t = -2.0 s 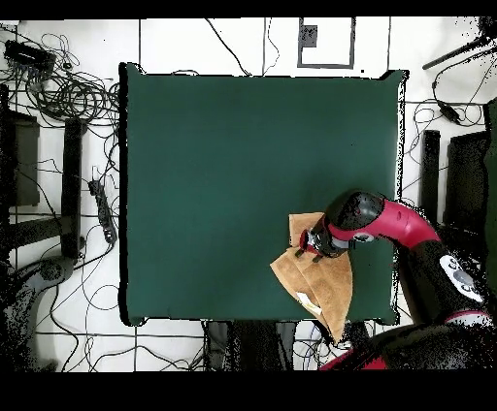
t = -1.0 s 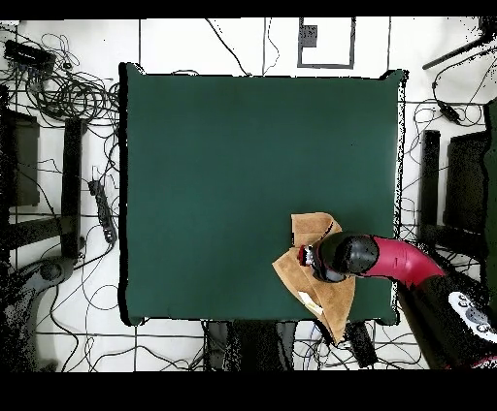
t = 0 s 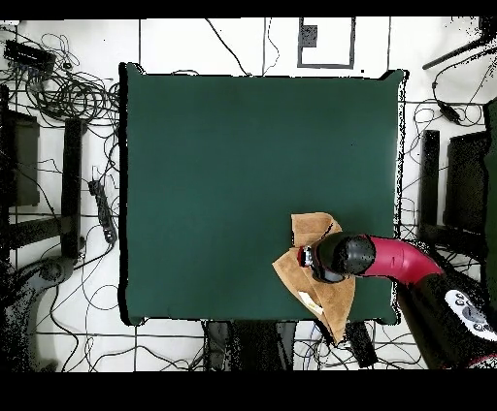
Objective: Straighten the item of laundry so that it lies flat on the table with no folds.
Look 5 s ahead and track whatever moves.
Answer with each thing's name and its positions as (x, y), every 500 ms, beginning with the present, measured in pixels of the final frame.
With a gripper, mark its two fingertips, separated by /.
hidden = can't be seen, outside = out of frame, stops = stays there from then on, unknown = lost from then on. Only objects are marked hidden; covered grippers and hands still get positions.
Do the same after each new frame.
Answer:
tan towel: (319, 268) (319, 268) (319, 268) (320, 268) (320, 267) (321, 263) (329, 246) (348, 221) (353, 212) stops
gripper: (301, 260)/(315, 261) (301, 260)/(315, 261) (301, 260)/(315, 261) (301, 260)/(315, 261) (302, 260)/(315, 261) (302, 258)/(315, 259) (310, 240)/(323, 241) (329, 210)/(343, 212) (337, 191)/(351, 194) (336, 187)/(350, 190) (327, 177)/(340, 181)

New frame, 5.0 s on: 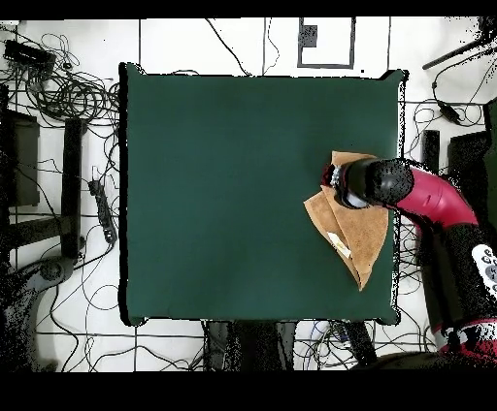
gripper: (327, 178)/(340, 182) (312, 153)/(325, 158) (295, 149)/(308, 155) (324, 177)/(337, 184) (372, 208)/(384, 217) (364, 207)/(377, 215) (357, 206)/(370, 214) (354, 203)/(366, 209) stops

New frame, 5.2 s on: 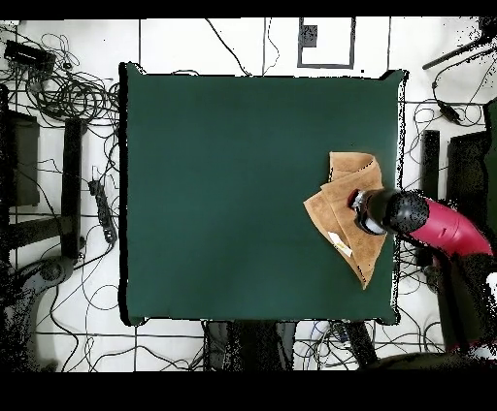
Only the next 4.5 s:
tan towel: (352, 210) (351, 209) (344, 203) (335, 192) (329, 186) stops
gripper: (353, 202)/(365, 208) (351, 201)/(364, 207) (346, 196)/(359, 202) (337, 183)/(350, 190) (329, 176)/(341, 183) (312, 173)/(323, 181) (294, 174)/(304, 184) (304, 179)/(314, 189) (342, 180)/(351, 192) (372, 165)/(381, 178)

